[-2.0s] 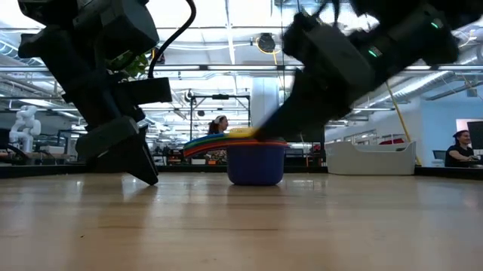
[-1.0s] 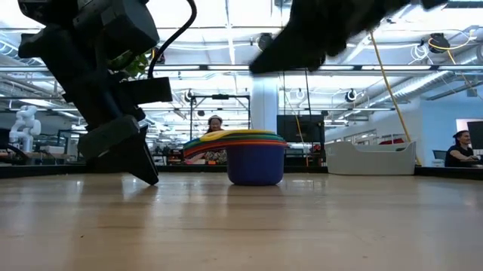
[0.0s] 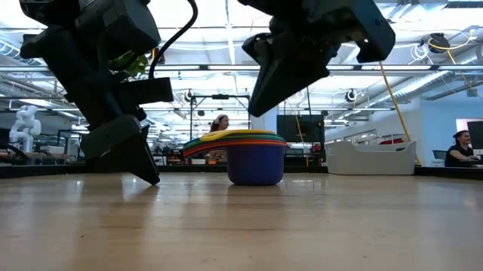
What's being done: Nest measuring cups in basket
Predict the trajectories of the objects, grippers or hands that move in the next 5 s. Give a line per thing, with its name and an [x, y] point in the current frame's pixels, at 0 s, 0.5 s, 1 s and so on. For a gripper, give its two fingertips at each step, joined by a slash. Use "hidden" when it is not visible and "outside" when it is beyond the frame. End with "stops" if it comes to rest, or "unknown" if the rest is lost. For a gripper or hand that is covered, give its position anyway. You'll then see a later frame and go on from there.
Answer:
robot's left gripper: [157, 177]/[157, 183] [156, 161]/[156, 164] [169, 76]/[170, 69] [159, 59]/[158, 50] [160, 59]/[160, 51] [160, 59]/[159, 51] [160, 59]/[159, 51] [158, 57]/[157, 49] [159, 66]/[159, 61] [166, 79]/[165, 73] [180, 85]/[179, 78]
robot's right gripper: [254, 110]/[254, 110] [259, 120]/[259, 120] [237, 91]/[237, 91] [266, 107]/[266, 107] [253, 163]/[253, 163] [210, 150]/[210, 150] [193, 144]/[193, 144] [195, 133]/[195, 133] [244, 104]/[244, 104] [353, 131]/[352, 130] [447, 174]/[447, 172]

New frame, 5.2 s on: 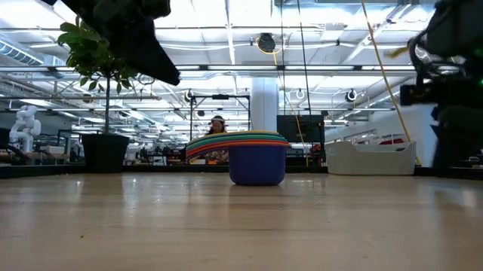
robot's left gripper: [180, 84]/[180, 77] [183, 86]/[184, 79] [182, 88]/[184, 82] [183, 90]/[185, 83] [188, 103]/[188, 96] [208, 87]/[208, 81] [200, 91]/[201, 87] [200, 91]/[201, 88] [199, 118]/[196, 115] [203, 112]/[199, 108] [208, 138]/[199, 135]
robot's right gripper: [435, 168]/[435, 168] [394, 139]/[394, 139] [388, 73]/[388, 73] [378, 57]/[378, 57] [364, 75]/[364, 75] [358, 73]/[358, 73] [370, 55]/[370, 55] [380, 54]/[380, 54] [380, 65]/[380, 65] [380, 66]/[380, 66] [382, 75]/[382, 75]

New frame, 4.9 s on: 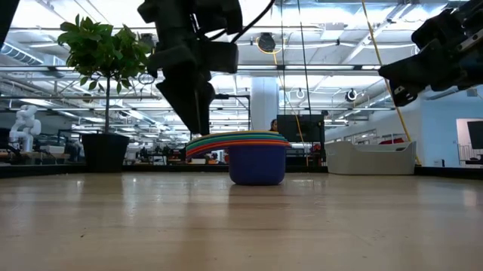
stack of colorful measuring cups: [250, 156] [250, 156] [250, 156] [250, 156] [250, 156] [254, 156] [258, 156] [264, 155] [274, 142] [296, 86] [311, 76]
yellow measuring cup: [245, 136] [245, 136] [245, 136] [245, 136] [245, 136] [249, 136] [254, 136] [259, 135] [269, 125] [290, 75] [305, 65]
robot's left gripper: [207, 138]/[197, 135] [213, 149]/[204, 145] [214, 171]/[205, 171] [215, 170]/[206, 173] [225, 154]/[218, 153] [222, 154]/[217, 154] [223, 154]/[219, 153] [230, 152]/[226, 152] [239, 146]/[236, 147] [273, 93]/[275, 92] [292, 73]/[296, 72]
robot's right gripper: [382, 73]/[382, 73] [382, 77]/[382, 77] [382, 79]/[382, 79] [382, 81]/[382, 81] stops

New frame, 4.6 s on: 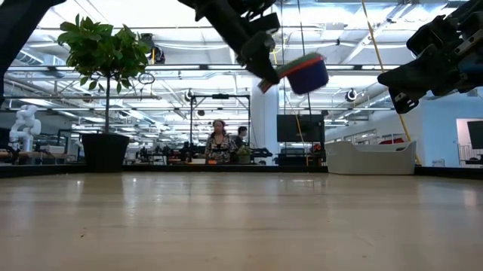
stack of colorful measuring cups: [301, 73] [313, 77] [325, 81] [317, 113] [317, 149] [316, 157] stops
yellow measuring cup: [295, 62] [307, 66] [319, 70] [314, 101] [313, 136] [312, 143] stops
robot's left gripper: [276, 84]/[279, 84] [298, 77]/[301, 77] [309, 86]/[312, 86] [293, 107]/[295, 107] [287, 157]/[288, 158] [284, 155]/[285, 157] [285, 153]/[288, 157] [282, 143]/[285, 148] [257, 79]/[259, 76] [230, 14]/[230, 1] [168, 66]/[167, 56]
robot's right gripper: [382, 84]/[382, 84] [382, 86]/[382, 86] [382, 92]/[382, 92] [378, 75]/[378, 75] [378, 72]/[378, 72] [380, 74]/[380, 74] [382, 79]/[382, 79] [382, 79]/[382, 79] [382, 79]/[381, 80] [370, 34]/[369, 35] [329, 4]/[329, 5]

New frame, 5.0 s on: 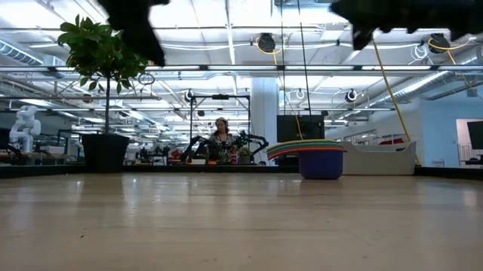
stack of colorful measuring cups: [315, 157] [315, 157] [315, 157] [315, 157] [315, 157] [315, 157] [336, 158] [343, 158] stops
yellow measuring cup: [312, 144] [312, 144] [312, 144] [312, 144] [312, 144] [312, 144] [332, 143] [339, 143] stops
robot's left gripper: [168, 66]/[167, 56] [141, 90]/[138, 78] [138, 114]/[134, 105] [141, 110]/[136, 102] [141, 110]/[136, 103] [140, 112]/[135, 105] [140, 112]/[134, 106] [139, 114]/[133, 107] [137, 118]/[131, 112] stops
robot's right gripper: [329, 4]/[329, 5] [278, 69]/[278, 70] [274, 103]/[276, 104] [277, 117]/[278, 117] [288, 135]/[288, 134] [287, 136]/[289, 135] [302, 155]/[303, 153] [310, 154]/[309, 153] [319, 153]/[318, 151] [320, 153]/[317, 151] [329, 162]/[326, 160]

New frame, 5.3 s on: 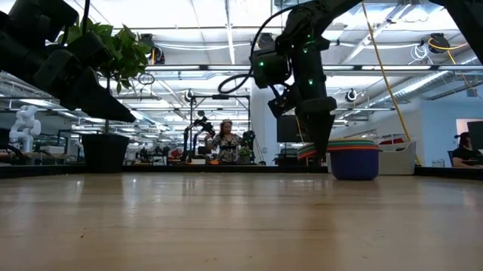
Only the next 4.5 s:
stack of colorful measuring cups: [348, 158] [353, 158] [356, 158] [364, 156] [369, 148] [369, 133] [370, 118] [371, 121] [373, 131] [371, 142]
yellow measuring cup: [344, 143] [349, 143] [352, 143] [358, 140] [362, 132] [365, 119] [368, 106] [369, 110] [371, 120] [370, 131]
robot's right gripper: [326, 155]/[323, 152] [334, 160]/[331, 157] [334, 166]/[331, 162] [337, 165]/[334, 164] [345, 154]/[339, 152] [341, 114]/[339, 111] [344, 112]/[344, 111] [346, 111]/[346, 111] [352, 128]/[351, 127] [348, 133]/[348, 133]

